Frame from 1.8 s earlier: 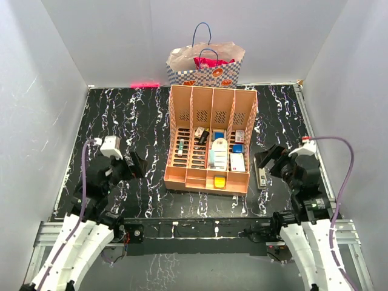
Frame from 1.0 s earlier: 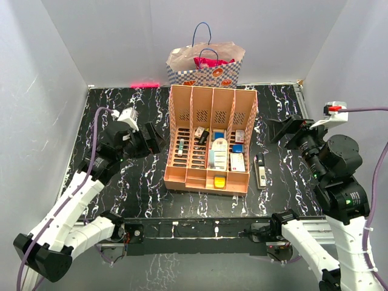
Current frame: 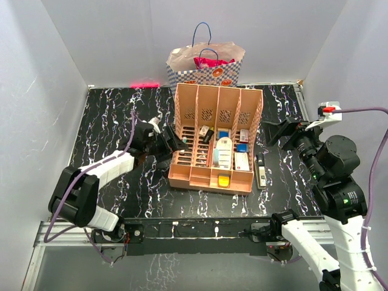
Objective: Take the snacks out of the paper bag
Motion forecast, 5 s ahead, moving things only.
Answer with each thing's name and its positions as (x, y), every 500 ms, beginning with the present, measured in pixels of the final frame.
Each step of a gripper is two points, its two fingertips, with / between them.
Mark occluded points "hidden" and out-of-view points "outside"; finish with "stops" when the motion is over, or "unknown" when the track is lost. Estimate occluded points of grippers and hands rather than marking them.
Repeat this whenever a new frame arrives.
orange desk organizer: (215, 138) (234, 136) (253, 135) stops
checkered paper bag: (205, 78) (205, 78) (205, 78) (205, 78) (205, 78) (205, 78) (204, 77) (199, 75) (167, 96) (131, 148) (133, 161)
grey and black stapler: (261, 172) (276, 170) (293, 169) (293, 169) (293, 169) (293, 169) (293, 169) (293, 169) (293, 169) hidden (293, 169)
large red snack packet: (210, 73) (210, 73) (210, 73) (210, 73) (210, 73) (210, 73) (209, 73) (202, 71) (168, 94) (134, 139) (136, 154)
robot's left gripper: (176, 154)/(189, 146) (200, 153)/(213, 147) (212, 154)/(225, 149) (191, 131)/(209, 131) (178, 80)/(199, 84) (193, 57)/(209, 61) (202, 54)/(202, 54) (180, 60)/(180, 60) (137, 87)/(137, 87) (135, 135)/(135, 135) (158, 137)/(162, 139)
robot's right gripper: (262, 121)/(285, 120) (261, 121)/(285, 120) (261, 121)/(285, 120) (260, 123)/(284, 121) (256, 125)/(279, 123) (255, 126)/(278, 123) (256, 128)/(279, 125) (255, 128)/(278, 125) (248, 131)/(269, 126) (209, 158)/(222, 150) (174, 180)/(185, 172)

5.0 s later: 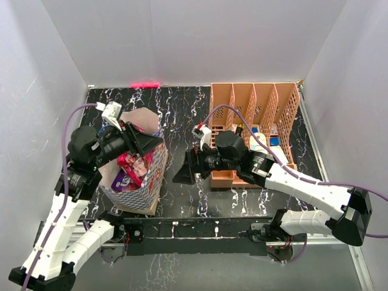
checkered paper bag: (133, 161) (133, 161) (133, 161) (133, 161) (135, 161) (142, 162) (148, 164) (147, 160) (140, 149) (128, 143) (125, 158)
large red snack packet: (136, 155) (136, 155) (136, 155) (136, 155) (140, 155) (146, 156) (150, 158) (152, 156) (146, 153) (134, 146) (133, 157)
green snack packet: hidden hidden hidden hidden hidden hidden hidden hidden (132, 153) (121, 138) (119, 149)
robot's left gripper: (157, 137)/(162, 139) (113, 136)/(132, 138) (80, 149)/(102, 142) (89, 153)/(111, 145) (88, 151)/(110, 141) (86, 148)/(108, 137) (93, 138)/(102, 135) (105, 128)/(105, 128) (102, 95)/(102, 95) (91, 80)/(91, 80) (100, 115)/(100, 115)
robot's right gripper: (172, 180)/(184, 171) (156, 164)/(170, 160) (139, 159)/(151, 152) (141, 138)/(142, 138) (172, 141)/(172, 141) (186, 142)/(186, 142) (190, 142)/(191, 141) (188, 142)/(188, 142) (159, 134)/(159, 134) (130, 137)/(131, 136) (143, 158)/(143, 157)

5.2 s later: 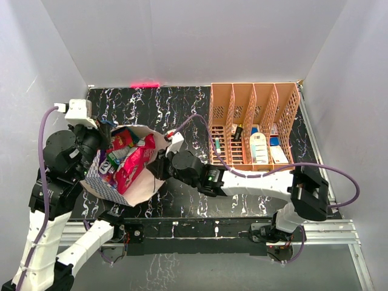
large red snack packet: (133, 163) (133, 162) (133, 162) (133, 164) (133, 163) (132, 163) (131, 163) (130, 162) (129, 160) (139, 141) (151, 95)
robot's left gripper: (111, 122)/(111, 122) (116, 130)/(116, 130) (117, 131)/(117, 131) (119, 138)/(119, 138) (121, 139)/(121, 139) (123, 146)/(123, 146) (119, 142)/(119, 142) (116, 141)/(116, 141) (116, 141)/(116, 141) (110, 139)/(110, 139) (100, 140)/(100, 140)
robot's right gripper: (148, 165)/(149, 165) (176, 183)/(189, 174) (178, 180)/(189, 158) (149, 183)/(147, 158) (149, 179)/(141, 156) (140, 169)/(130, 148) (137, 163)/(133, 156) (135, 161)/(135, 160) (132, 156)/(132, 155) (137, 134)/(137, 134) (158, 89)/(158, 88)

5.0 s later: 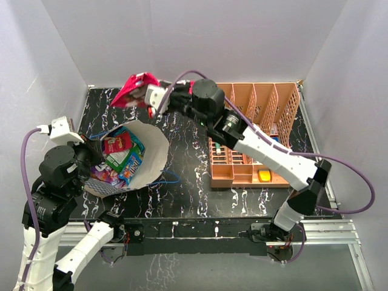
checkered paper bag: (127, 159) (126, 163) (124, 169) (124, 170) (125, 171) (125, 171) (125, 172) (127, 174) stops
large red snack packet: (152, 92) (165, 82) (175, 101) (175, 120) (173, 124) (175, 124) (179, 126) stops
green snack packet: (122, 158) (123, 160) (122, 165) (123, 166) (124, 167) (125, 167) (126, 167) (126, 168) stops
robot's left gripper: (99, 140)/(99, 140) (88, 138)/(88, 138) (83, 138)/(83, 138) (94, 138)/(94, 138) (105, 142)/(105, 142) (114, 143)/(114, 143) (126, 143)/(126, 143) (129, 144)/(129, 144) (127, 148)/(127, 148) (130, 153)/(130, 153) (129, 160)/(129, 160)
robot's right gripper: (159, 83)/(159, 83) (167, 78)/(167, 77) (174, 93)/(174, 93) (168, 132)/(168, 129) (178, 146)/(183, 133) (174, 148)/(181, 132) (168, 146)/(179, 129) (157, 157)/(171, 149) (168, 155)/(178, 152) (165, 169)/(174, 153) (141, 191)/(138, 176)

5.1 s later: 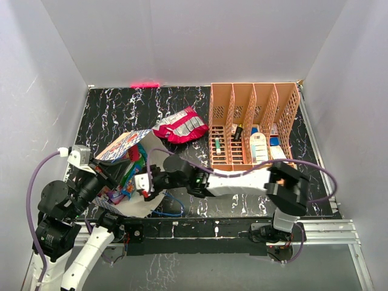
green snack packet: (128, 170) (128, 170) hidden hidden (131, 167) (130, 165) (135, 157) (157, 123) (166, 118) (169, 124) (171, 127)
robot's left gripper: (130, 159)/(130, 159) (132, 158)/(132, 158) (129, 163)/(129, 163) (128, 163)/(128, 163) (123, 162)/(123, 162) (121, 161)/(121, 161) (117, 155)/(117, 155) (107, 153)/(107, 153) stops
robot's right gripper: (136, 190)/(134, 176) (120, 185)/(118, 171) (120, 182)/(115, 161) (121, 175)/(119, 169) (127, 171)/(127, 168) (126, 160)/(127, 157) (131, 148)/(132, 145) (163, 120)/(165, 117) (178, 95)/(180, 94) (169, 113)/(171, 111) (172, 114)/(173, 113)

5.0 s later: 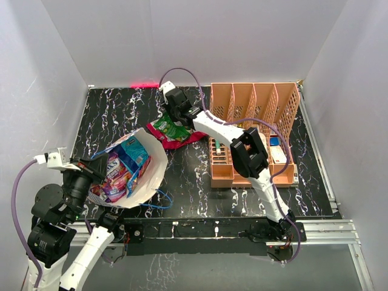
checkered paper bag: (127, 170) (127, 170) (122, 167) (122, 164) (130, 165) (136, 164) (137, 162) (136, 162) (133, 158) stops
green snack packet: (171, 127) (172, 126) (172, 125) stops
robot's left gripper: (108, 153)/(108, 153) (112, 152)/(112, 152) (114, 143)/(114, 143) (109, 120)/(109, 120) (100, 98)/(100, 98) (98, 96)/(98, 96) (111, 123)/(111, 123) (124, 139)/(124, 139) (116, 139)/(125, 137) (104, 138)/(118, 138) (81, 134)/(102, 132)
robot's right gripper: (171, 114)/(173, 113) (172, 113)/(178, 109) (165, 115)/(180, 105) (153, 145)/(167, 137) (136, 150)/(149, 145) (134, 152)/(149, 144) (165, 158)/(183, 146) (174, 171)/(187, 170) (173, 169)/(174, 169) stops

